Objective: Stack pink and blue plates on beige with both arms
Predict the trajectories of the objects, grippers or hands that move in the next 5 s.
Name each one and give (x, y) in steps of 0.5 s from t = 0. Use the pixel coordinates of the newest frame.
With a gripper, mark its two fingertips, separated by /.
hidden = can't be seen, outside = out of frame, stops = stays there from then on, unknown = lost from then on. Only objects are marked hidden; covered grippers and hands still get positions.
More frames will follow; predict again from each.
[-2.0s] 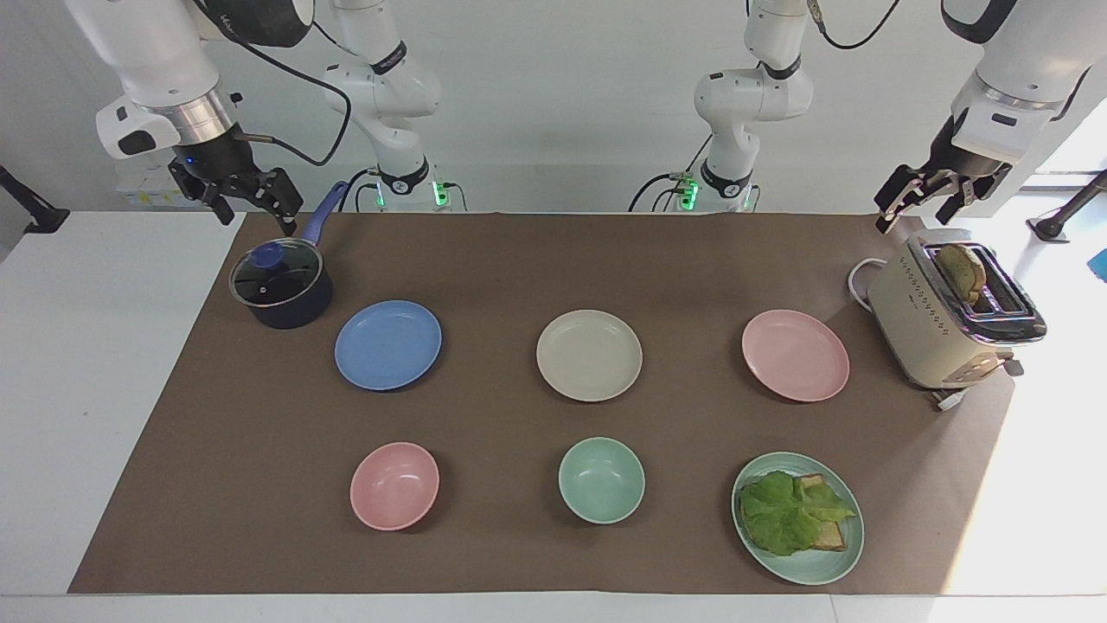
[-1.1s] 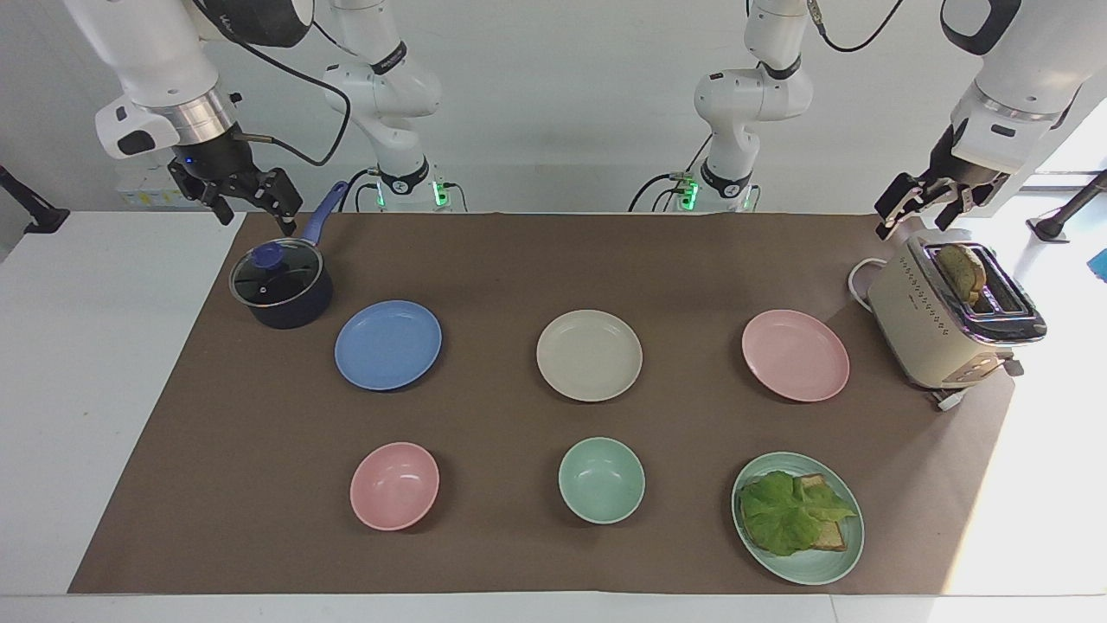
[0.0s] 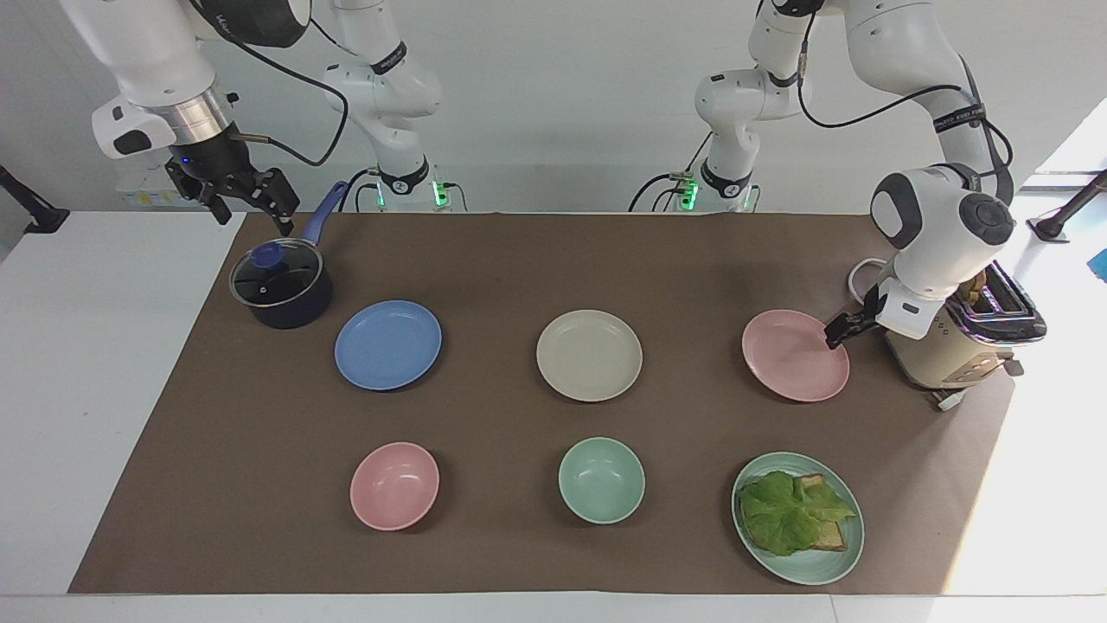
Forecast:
pink plate: (796, 355) (796, 355) (796, 354) (797, 349) (788, 320) (699, 323) (615, 334) (596, 348) stops
robot's left gripper: (833, 344)/(875, 333) (834, 342)/(873, 329) (824, 339)/(857, 328) (836, 333)/(838, 332) (838, 299)/(840, 299) (732, 295)/(734, 294) (659, 313)/(661, 312) (636, 325)/(638, 325) (627, 330)/(655, 323) (738, 344)/(782, 333) (842, 280)/(897, 277)
robot's right gripper: (227, 220)/(285, 230) (226, 220)/(284, 230) (226, 219)/(284, 230) (226, 219)/(283, 230) (226, 219)/(283, 230) (226, 219)/(283, 230) (226, 219)/(283, 230) (226, 219)/(283, 230) (226, 219)/(284, 230) (225, 220)/(283, 231) (226, 255)/(283, 265)

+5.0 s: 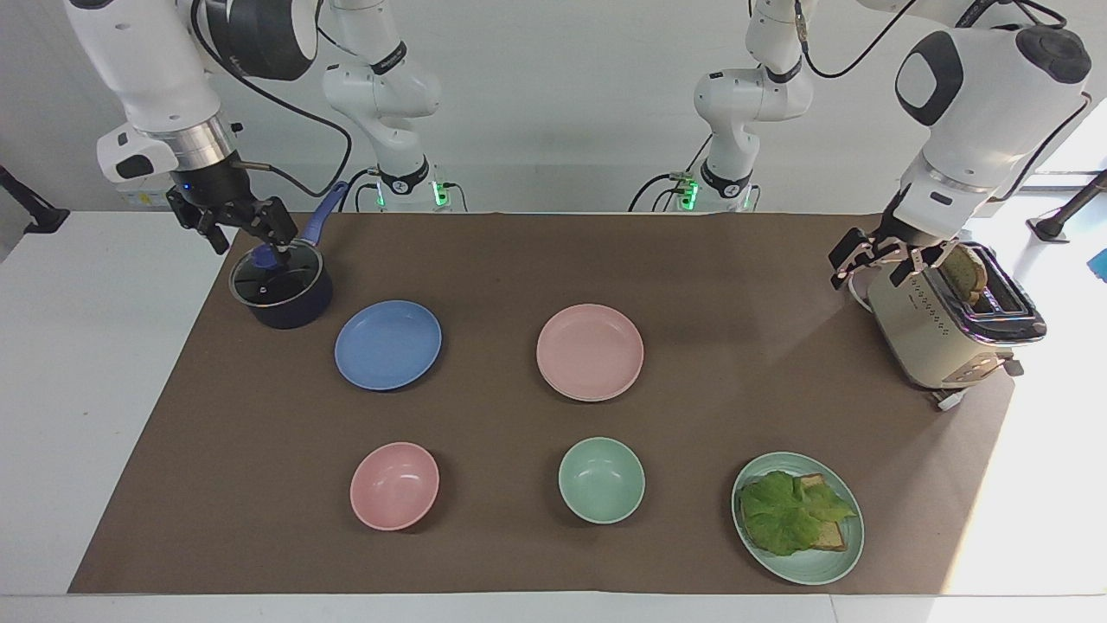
blue plate: (387, 344) (387, 344) (387, 344) (387, 344) (386, 347) (390, 349) (404, 348) (444, 338) (511, 330) (571, 336) (589, 345)
robot's left gripper: (839, 285)/(894, 281) (849, 253)/(906, 251) stops
robot's right gripper: (225, 250)/(282, 260) (255, 318)/(308, 327) (292, 346)/(339, 355) (324, 356)/(364, 361) (331, 359)/(352, 361) (339, 353)/(347, 354) (345, 349)/(350, 349) (385, 333)/(388, 332) (467, 330)/(470, 330) (528, 332)/(531, 331) (534, 343)/(548, 341)

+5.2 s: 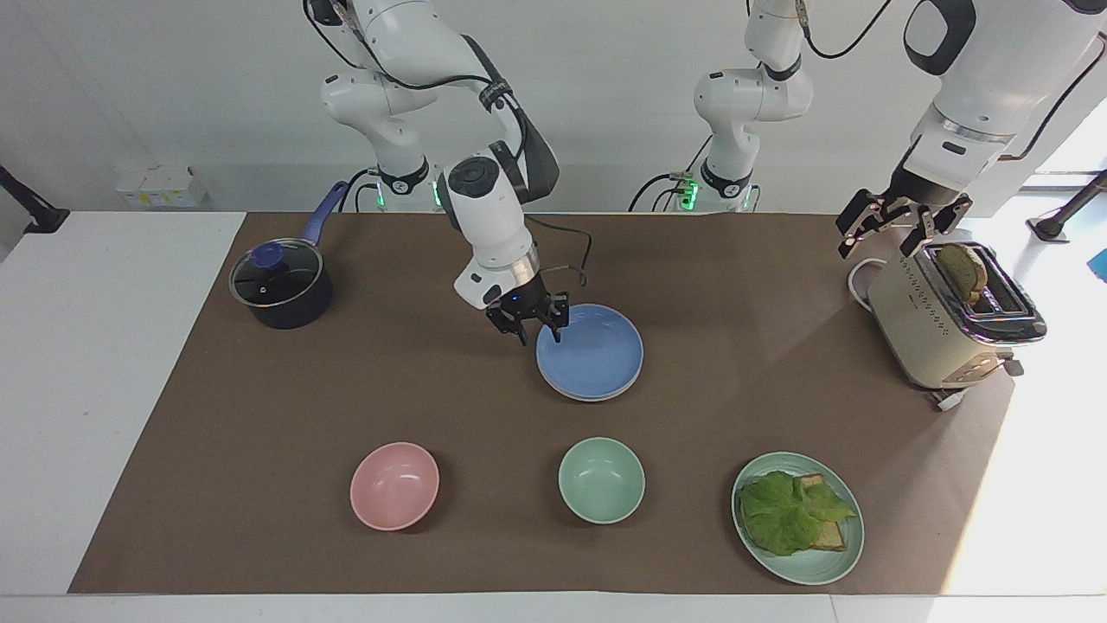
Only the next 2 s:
robot's right gripper: (527, 343)/(556, 340) (466, 328)/(515, 327) (313, 277)/(363, 286) (248, 229)/(303, 241) (266, 224)/(325, 235)

